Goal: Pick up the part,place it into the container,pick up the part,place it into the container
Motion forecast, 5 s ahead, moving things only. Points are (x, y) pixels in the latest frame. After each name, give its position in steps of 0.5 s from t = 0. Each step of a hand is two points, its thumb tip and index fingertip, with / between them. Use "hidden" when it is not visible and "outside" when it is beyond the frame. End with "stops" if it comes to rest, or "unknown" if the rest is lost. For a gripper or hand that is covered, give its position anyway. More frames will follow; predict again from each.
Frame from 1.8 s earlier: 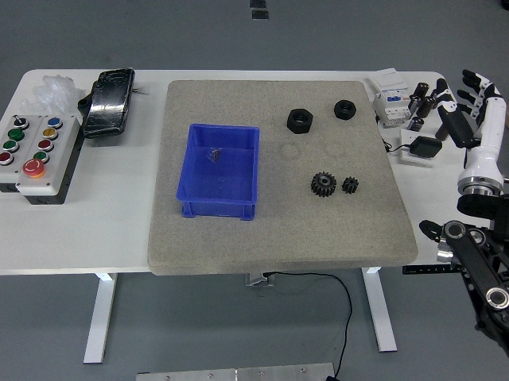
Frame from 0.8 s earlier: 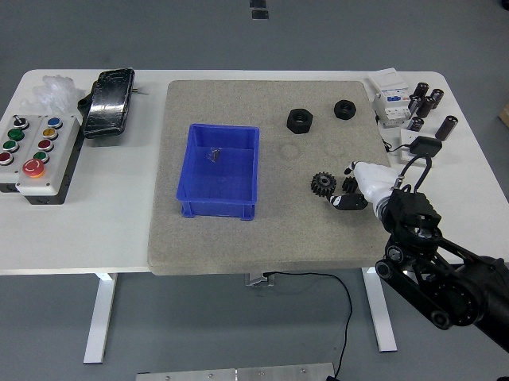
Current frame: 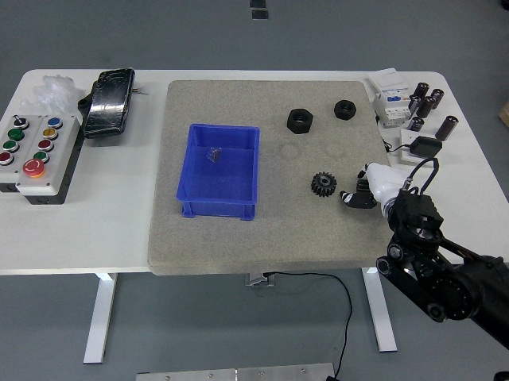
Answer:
small black gear: (363, 186) (363, 187) (363, 188) (363, 191) (363, 196) (363, 196) (363, 195) (362, 189) (302, 155) (226, 157) (198, 171)
white and black robot hand: (341, 194)/(359, 176) (354, 187)/(358, 179) (357, 188)/(358, 180) (361, 172)/(359, 165) (355, 170)/(357, 150) (345, 205)/(358, 169) (355, 206)/(368, 181) (358, 196)/(366, 179) (300, 164)/(304, 145) (236, 166)/(240, 143) (259, 169)/(269, 139)

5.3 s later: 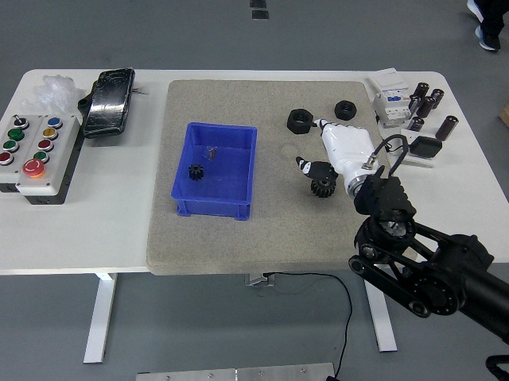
large black gear: (324, 184) (324, 184) (324, 184) (324, 184) (323, 185) (321, 178) (269, 154) (218, 165) (204, 185) (197, 193) (197, 193)
white and black robot hand: (298, 159)/(314, 124) (382, 152)/(410, 125) (362, 161)/(391, 138) (319, 175)/(349, 148) (309, 190)/(328, 165) (312, 186)/(324, 164) (263, 167)/(270, 139) (229, 161)/(233, 132) (272, 149)/(278, 126) (345, 125)/(356, 110) (423, 136)/(437, 123)

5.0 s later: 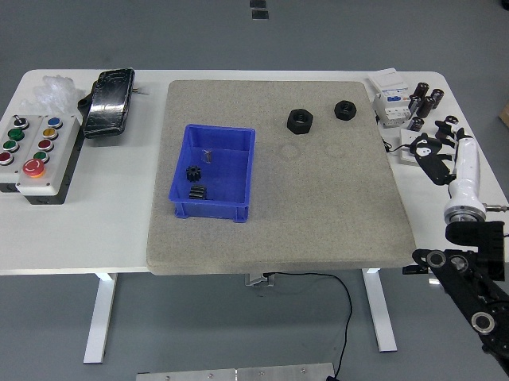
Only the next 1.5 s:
white and black robot hand: (423, 136)/(437, 123) (472, 129)/(486, 120) (472, 117)/(486, 107) (473, 109)/(484, 94)

